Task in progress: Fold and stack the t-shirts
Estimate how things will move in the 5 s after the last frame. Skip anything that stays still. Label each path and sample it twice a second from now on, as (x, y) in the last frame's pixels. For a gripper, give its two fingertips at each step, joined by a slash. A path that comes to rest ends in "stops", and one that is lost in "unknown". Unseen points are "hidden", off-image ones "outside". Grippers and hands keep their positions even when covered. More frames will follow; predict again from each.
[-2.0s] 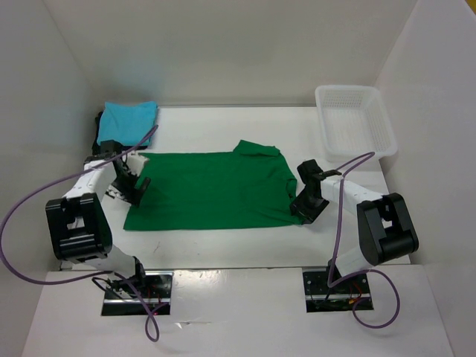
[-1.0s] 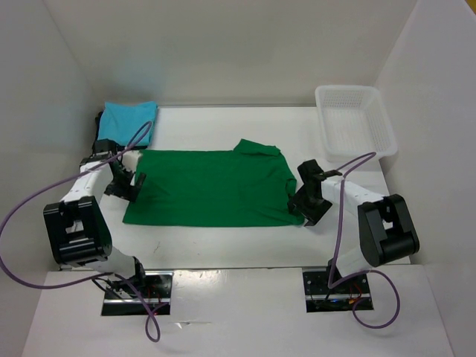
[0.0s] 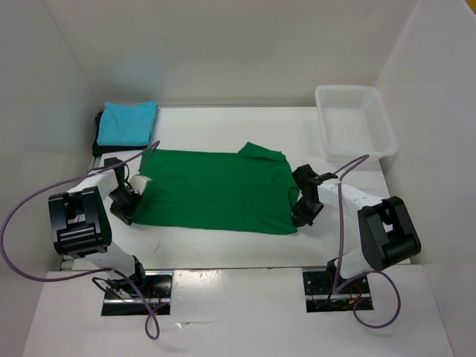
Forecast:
green t-shirt: (218, 190) (212, 203) (210, 204) (208, 205) (207, 206) (207, 206) (207, 206) (207, 206) (207, 207) (207, 210) (207, 216)
robot's left gripper: (130, 223)/(130, 223) (117, 235)/(117, 235) (97, 234)/(114, 245) (103, 169)/(124, 175) (126, 158)/(145, 159) (128, 159)/(147, 160) (137, 161)/(140, 161) (134, 166)/(150, 167) (137, 169)/(145, 169) (141, 173)/(141, 173) (138, 187)/(138, 187)
robot's right gripper: (295, 226)/(295, 226) (293, 235)/(293, 235) (286, 225)/(307, 240) (250, 153)/(272, 158) (233, 153)/(251, 153) (237, 157)/(248, 157) (244, 158)/(244, 158) (242, 162)/(242, 162) (239, 163)/(239, 163) (247, 168)/(247, 168) (248, 200)/(248, 200)

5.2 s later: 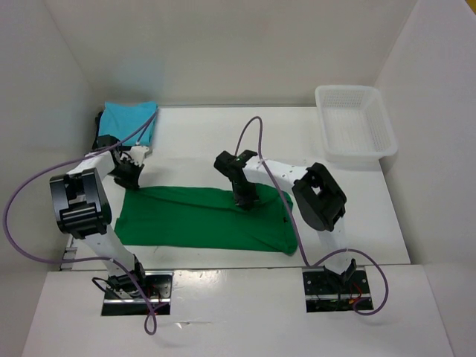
robot's left gripper: (137, 188)/(137, 188) (135, 160)/(135, 160) (136, 184)/(136, 184) (128, 192)/(135, 198) (122, 187)/(133, 199) (125, 196)/(125, 196) (121, 193)/(123, 195) (150, 166)/(158, 178) (214, 183)/(216, 200) (239, 198)/(237, 217) (246, 211)/(244, 227)
robot's right gripper: (247, 209)/(247, 209) (241, 199)/(241, 199) (243, 206)/(243, 206) (240, 209)/(240, 209) (240, 209)/(240, 209) (240, 209)/(240, 209) (234, 204)/(250, 203) (273, 193)/(278, 194) (274, 200)/(281, 201) (276, 200)/(277, 200) (276, 200)/(277, 200)

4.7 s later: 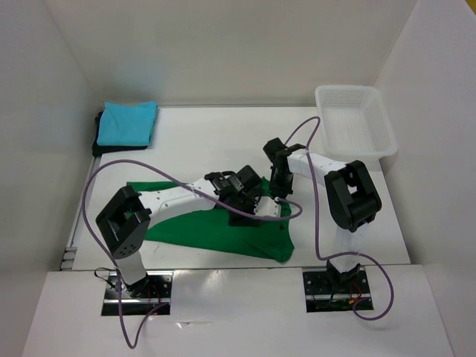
green t-shirt: (206, 219) (206, 219) (206, 219) (206, 219) (206, 219) (204, 220) (204, 221) (204, 221) (204, 221) (204, 210) (195, 189)
robot's left gripper: (247, 206)/(244, 225) (245, 212)/(243, 226) (244, 215)/(243, 222) (242, 218)/(242, 218) (236, 214)/(236, 214) (227, 221)/(227, 221) (223, 223)/(222, 229) (190, 180)/(197, 198) (121, 173)/(141, 187) (102, 179)/(124, 186) (93, 180)/(117, 186)
robot's right gripper: (276, 200)/(277, 200) (276, 200)/(277, 200) (277, 200)/(277, 200) (278, 195)/(278, 195) (270, 199)/(270, 199) (267, 235)/(267, 235) (259, 243)/(267, 244) (272, 216)/(283, 221) (281, 206)/(292, 210) (279, 193)/(279, 193) (257, 126)/(277, 130)

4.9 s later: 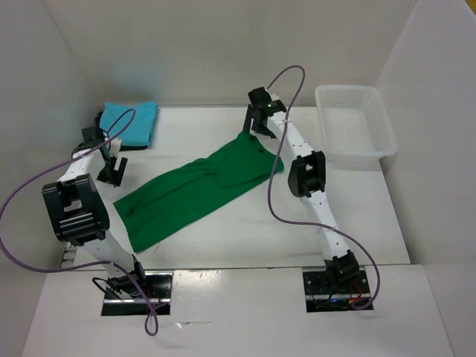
green t-shirt: (195, 190) (194, 188) (193, 187) (193, 184) (195, 177) (195, 176) (195, 176) (194, 176) (199, 178) (220, 185) (227, 188)
robot's left gripper: (90, 179)/(114, 185) (101, 192)/(123, 197) (104, 195)/(126, 200) (108, 198)/(129, 204) (113, 196)/(135, 203) (115, 197)/(138, 203) (112, 195)/(135, 201) (108, 195)/(132, 201) (112, 196)/(135, 204) (136, 185)/(155, 197) (166, 189)/(181, 206)
robot's right gripper: (251, 132)/(271, 136) (280, 143)/(290, 145) (278, 170)/(283, 171) (266, 131)/(269, 133) (265, 98)/(289, 102) (205, 204)/(219, 202) (171, 235)/(187, 234) (167, 237)/(176, 238) (191, 240)/(191, 240) (246, 245)/(246, 245) (254, 251)/(269, 255)

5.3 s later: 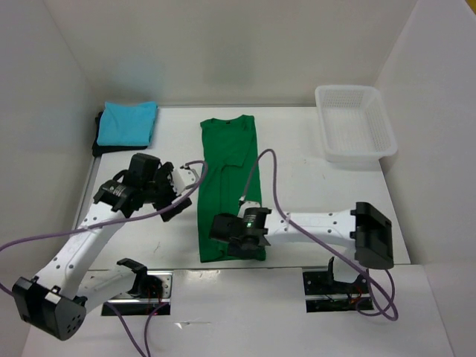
robot's left gripper: (170, 187)/(181, 210) (164, 190)/(174, 213) (163, 192)/(174, 215) (163, 192)/(174, 215) (163, 192)/(174, 216) (163, 194)/(173, 218) (184, 206)/(179, 233) (207, 237)/(188, 252) (214, 250)/(194, 260) stops
robot's right gripper: (235, 253)/(242, 254) (215, 250)/(227, 250) (217, 242)/(222, 243) (228, 250)/(228, 250) (225, 255)/(227, 255) (231, 256)/(234, 256) (241, 240)/(250, 244) (263, 244)/(266, 244) (236, 252)/(246, 253) (244, 255)/(246, 255) (242, 246)/(242, 246)

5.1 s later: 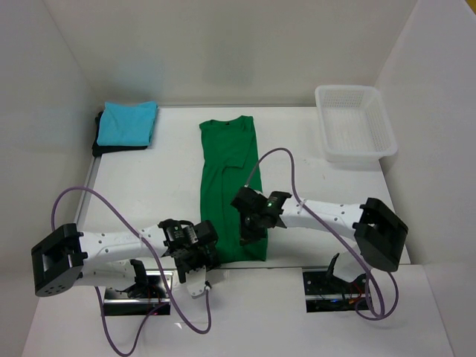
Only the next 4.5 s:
robot's left gripper: (213, 253)/(192, 261) (213, 252)/(191, 261) (215, 253)/(192, 259) (216, 260)/(207, 263) (225, 252)/(202, 262) (215, 249)/(194, 263) (208, 250)/(188, 267) stops
robot's right gripper: (241, 243)/(241, 243) (233, 253)/(245, 252) (250, 234)/(262, 237) (265, 244)/(277, 249) (268, 248)/(277, 251) (236, 246)/(244, 247) (219, 255)/(226, 255) (224, 255)/(230, 255) (223, 258)/(231, 258) (226, 259)/(228, 259)

